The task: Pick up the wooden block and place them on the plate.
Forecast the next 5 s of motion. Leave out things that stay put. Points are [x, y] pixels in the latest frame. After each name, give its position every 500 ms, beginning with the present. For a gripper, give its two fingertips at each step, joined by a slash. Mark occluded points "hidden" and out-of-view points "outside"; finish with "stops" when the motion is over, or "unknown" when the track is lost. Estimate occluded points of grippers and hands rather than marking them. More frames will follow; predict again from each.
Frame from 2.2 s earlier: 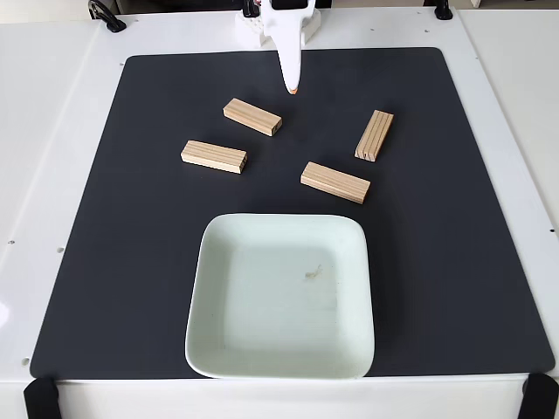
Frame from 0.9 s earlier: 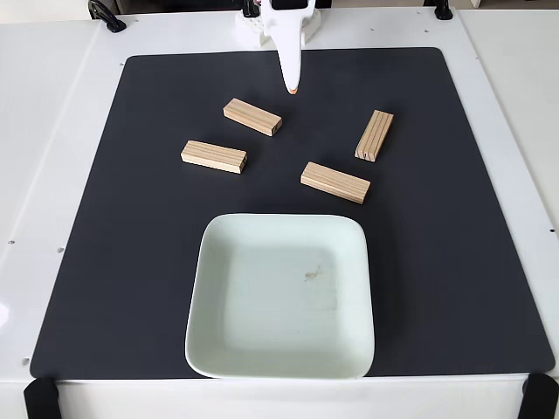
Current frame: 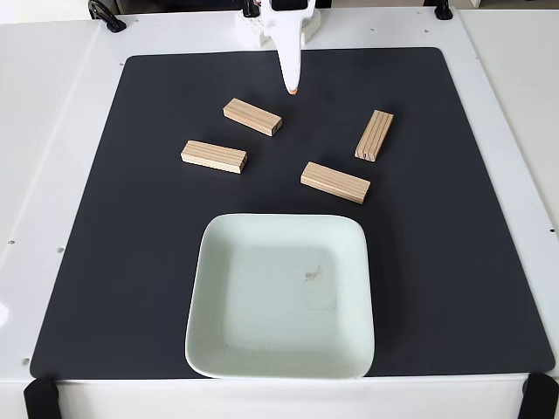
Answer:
wooden block: [375, 135] [375, 135] [375, 135] [375, 135] [375, 135] [375, 135] [375, 135] [375, 135] [375, 135] [369, 135] [388, 102]
gripper: [292, 98]/[292, 98] [298, 94]/[298, 94] [303, 78]/[303, 78] [349, 10]/[350, 10] [344, 67]/[348, 68] [346, 99]/[394, 108] [355, 124]/[411, 134] [351, 137]/[405, 147] [358, 134]/[412, 143] [358, 136]/[371, 138] [375, 119]/[391, 120]

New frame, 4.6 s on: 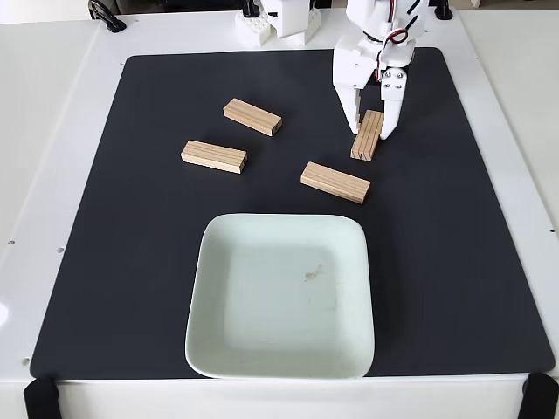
wooden block: [368, 135] [393, 93] [336, 69] [308, 183] [280, 298] [269, 299] [279, 317] stops
gripper: [358, 135]/[371, 138] [385, 101]/[401, 101] [331, 83]/[342, 81] [284, 253]/[289, 259] [284, 300]/[287, 308] [276, 302]/[276, 310] [276, 302]/[278, 332] [273, 207]/[273, 208] [280, 96]/[280, 96] [233, 90]/[234, 90] [233, 106]/[287, 90]

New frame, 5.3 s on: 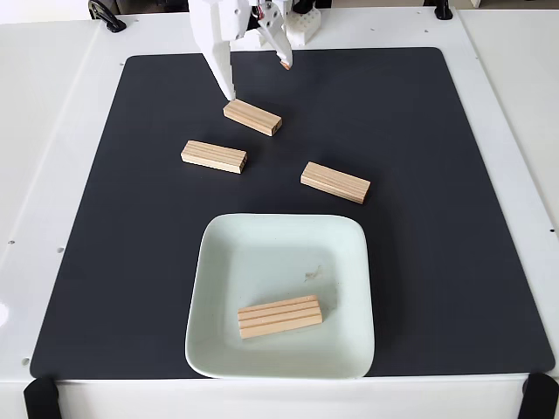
wooden block: [252, 117] [252, 117] [252, 117] [253, 117] [254, 117] [255, 118] [269, 125] [304, 143] [338, 162] [343, 221] [307, 296]
gripper: [234, 98]/[286, 76] [236, 109]/[284, 89] [237, 111]/[284, 91] [237, 122]/[283, 101] [239, 124]/[284, 101] [241, 126]/[256, 119] [243, 126]/[253, 121] [312, 66]/[329, 65] [392, 71]/[406, 63] [332, 237]/[332, 242] [313, 302]/[312, 309]

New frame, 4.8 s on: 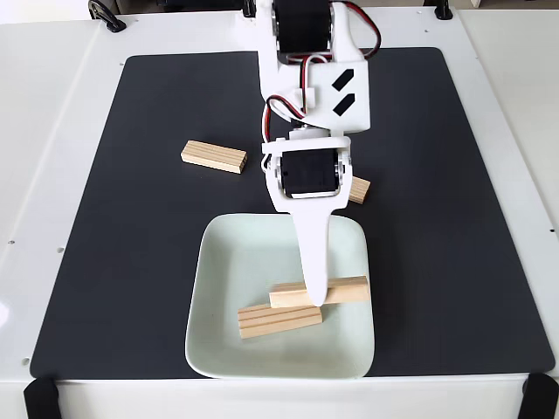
wooden block: [319, 292] [289, 300] [255, 301] [271, 340] stops
gripper: [319, 292]/[319, 299] [295, 303]/[292, 310] [257, 303]/[253, 310] [261, 286]/[247, 328] [261, 213]/[261, 214] [231, 104]/[230, 104] [184, 100]/[184, 100] [191, 122]/[186, 129] [208, 128]/[192, 162] [220, 137]/[206, 173] [219, 146]/[215, 158]

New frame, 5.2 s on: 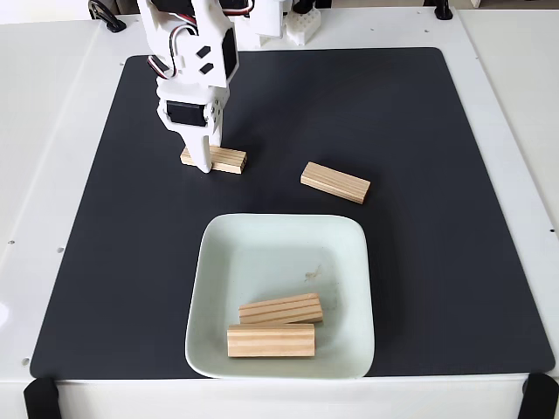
wooden block: [213, 158] [235, 131] [254, 138] [262, 252] [286, 262] [286, 260] [267, 274] stops
gripper: [219, 146]/[215, 157] [217, 124]/[212, 131] [251, 134]/[247, 137] [255, 260]/[252, 268] [290, 262]/[290, 271] [279, 256]/[278, 270] [274, 206]/[268, 246] [303, 127]/[303, 128] [328, 156]/[327, 156] [324, 151]/[314, 174] [332, 161]/[324, 182]

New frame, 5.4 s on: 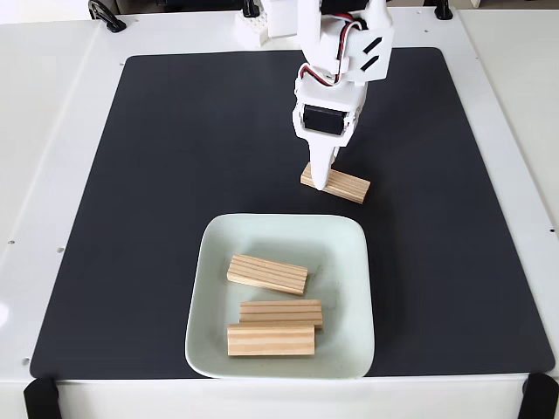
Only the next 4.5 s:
wooden block: [335, 182] [335, 182] [336, 183] [345, 149] [330, 112] [282, 179] [272, 254] [277, 275] [279, 284] [279, 284]
gripper: [330, 164]/[321, 186] [328, 167]/[318, 189] [331, 176]/[323, 194] [339, 160]/[335, 170] [341, 86]/[341, 88] [258, 186]/[255, 192] [261, 250]/[260, 259] [260, 246]/[246, 296] [256, 218]/[250, 232] [272, 93]/[272, 93]

